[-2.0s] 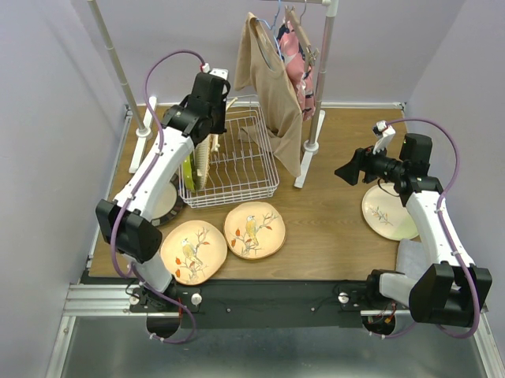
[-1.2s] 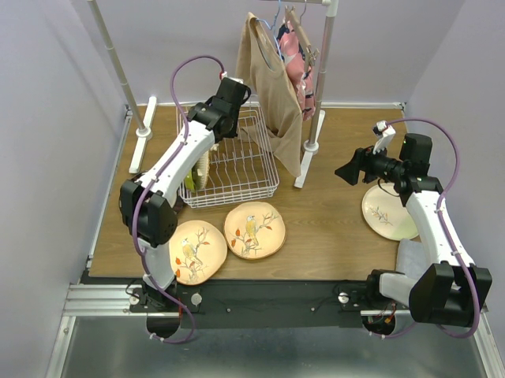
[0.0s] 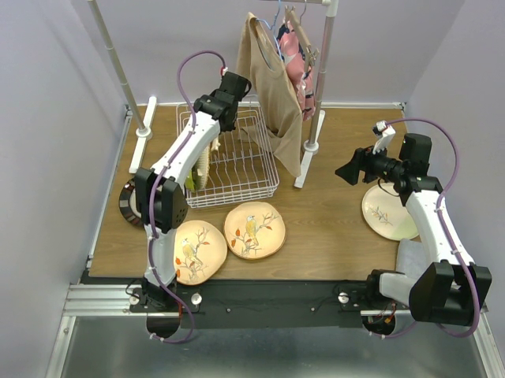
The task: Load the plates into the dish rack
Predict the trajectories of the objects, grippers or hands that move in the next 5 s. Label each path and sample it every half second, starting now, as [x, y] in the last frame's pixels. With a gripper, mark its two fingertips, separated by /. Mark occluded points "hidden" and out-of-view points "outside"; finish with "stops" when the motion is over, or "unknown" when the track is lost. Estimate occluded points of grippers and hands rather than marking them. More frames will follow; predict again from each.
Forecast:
cream and yellow plate: [219, 128] [219, 128] [214, 133] [210, 138] [206, 145] stops
robot's left gripper: [215, 125]/[220, 126] [215, 125]/[215, 125] [211, 129]/[211, 129] [209, 138]/[209, 138] [202, 146]/[202, 146] [192, 147]/[207, 147] [182, 139]/[202, 137] [175, 131]/[197, 129] [155, 134]/[184, 134] [146, 152]/[175, 151] [146, 156]/[174, 155]
robot's right gripper: [336, 171]/[352, 164] [336, 171]/[352, 164] [336, 171]/[352, 164] [336, 171]/[352, 164] [336, 171]/[352, 164] [336, 171]/[352, 164] [336, 171]/[352, 164] [334, 175]/[350, 167] [331, 183]/[344, 173] [320, 214]/[326, 200] [309, 216]/[316, 205]

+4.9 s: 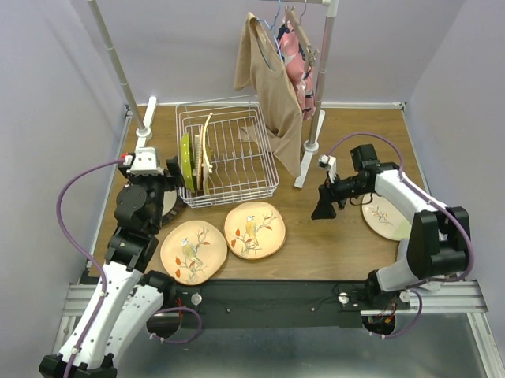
peach plate with bird: [255, 230] [255, 230] [255, 230] [255, 230] [262, 236] [275, 249] [276, 227] [278, 202] [279, 192] [274, 186] [257, 168]
robot's left gripper: [147, 157]/[175, 156] [144, 155]/[172, 154] [143, 155]/[172, 153] [143, 156]/[172, 154] [148, 155]/[176, 154] [197, 161]/[218, 169] [221, 177]/[236, 184] [229, 189]/[243, 190] [255, 189]/[259, 189] [253, 181]/[253, 181] [234, 164]/[234, 164]
robot's right gripper: [311, 217]/[317, 204] [289, 219]/[299, 215] [275, 222]/[286, 220] [277, 221]/[278, 221] [286, 219]/[286, 219] [294, 230]/[294, 230] [297, 210]/[297, 210] [302, 183]/[302, 183] [303, 179]/[303, 179] [302, 176]/[305, 174] [310, 166]/[318, 160]

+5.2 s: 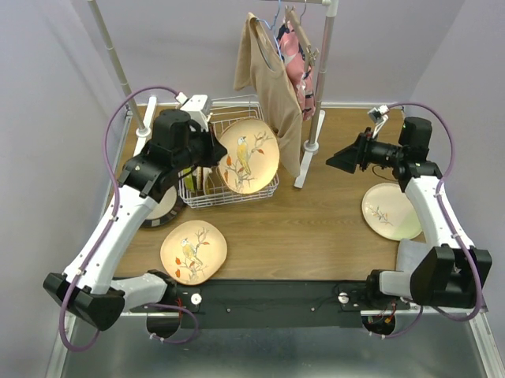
peach plate with bird: [248, 156] [232, 135] [233, 135] [221, 139] [210, 143] [209, 143] [208, 143] [209, 145] [211, 147] stops
robot's left gripper: [225, 150]/[225, 150] [211, 129]/[211, 129] [217, 127]/[217, 127] [204, 130]/[204, 130] [196, 134]/[196, 134] [193, 133]/[193, 133] [194, 133]/[194, 133] [198, 135]/[198, 135] [199, 135]/[199, 135] [200, 139]/[200, 139] [201, 140]/[201, 140]
robot's right gripper: [326, 161]/[333, 156] [324, 175]/[329, 167] stops

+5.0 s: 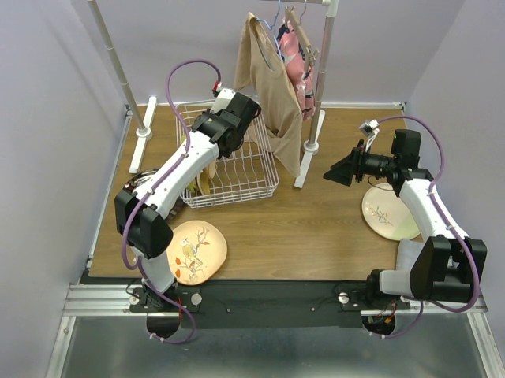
peach plate with bird: [211, 150] [211, 150] [209, 153] [211, 155] [212, 155] [212, 157] stops
robot's left gripper: [201, 140]/[201, 140] [200, 141]/[200, 141] [199, 143]/[199, 143] [204, 147]/[204, 147] [205, 147]/[205, 147] [206, 147]/[206, 147] [205, 156]/[209, 156] [198, 151]/[212, 153] [191, 136]/[208, 138] [189, 131]/[212, 134] [195, 145]/[217, 151]
robot's right gripper: [324, 175]/[330, 168] [324, 175]/[330, 168] [324, 175]/[330, 168] [324, 174]/[331, 167] [325, 174]/[331, 167] [325, 174]/[331, 167] [325, 174]/[332, 167] [325, 174]/[332, 167] [326, 174]/[333, 167] [349, 173]/[362, 167] [389, 197]/[407, 193]

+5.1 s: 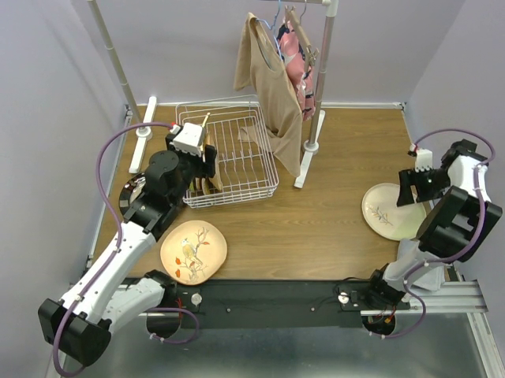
cream and green plate with twig: [394, 211] [394, 211] [394, 213] [395, 216] [375, 211] [355, 207] [340, 204] [339, 207] [339, 209] stops
robot's left gripper: [195, 144]/[216, 150] [197, 139]/[219, 148] [199, 140]/[221, 148] [209, 142]/[229, 153] [242, 154]/[258, 167] [281, 177]/[294, 188] [310, 172]/[323, 184] [311, 177]/[323, 190] [312, 184]/[322, 196] [317, 194]/[320, 198] [313, 199]/[316, 202]
robot's right gripper: [396, 204]/[415, 200] [410, 204]/[427, 200] [414, 203]/[423, 200] [414, 201]/[414, 201] [380, 186]/[380, 186] [358, 174]/[358, 174] [354, 175]/[354, 175] [354, 178]/[354, 178] [353, 179]/[353, 179] [351, 178]/[351, 178] [347, 182]/[347, 181]

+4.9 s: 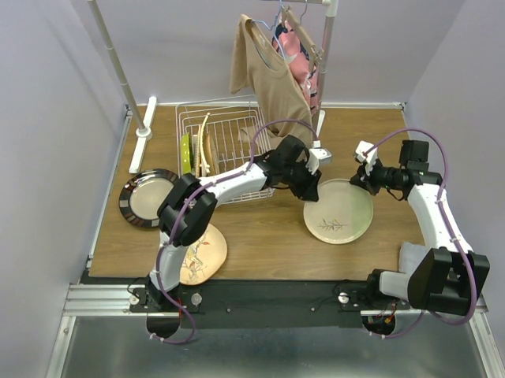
cream and green plate with twig: [339, 211] [333, 214] [330, 215] [328, 216] [327, 218] [324, 220] [317, 220] [299, 216] [269, 188] [233, 148] [231, 142]
robot's left gripper: [316, 197]/[318, 200] [311, 201]/[313, 204] [307, 201]/[309, 204] [306, 200]/[308, 203] [311, 202]/[313, 212] [315, 211]/[316, 215] [309, 214]/[310, 216] [289, 217]/[291, 219] [256, 194]/[259, 195] [223, 146]/[226, 146] [223, 128]/[226, 128]
robot's right gripper: [349, 180]/[349, 180] [339, 190]/[344, 183] [338, 202]/[341, 192] [337, 207]/[337, 204] [337, 211]/[337, 208] [334, 213]/[334, 210] [333, 214]/[334, 196] [340, 175]/[354, 153] [334, 173]/[351, 158] [332, 174]/[351, 163] [336, 169]/[357, 160]

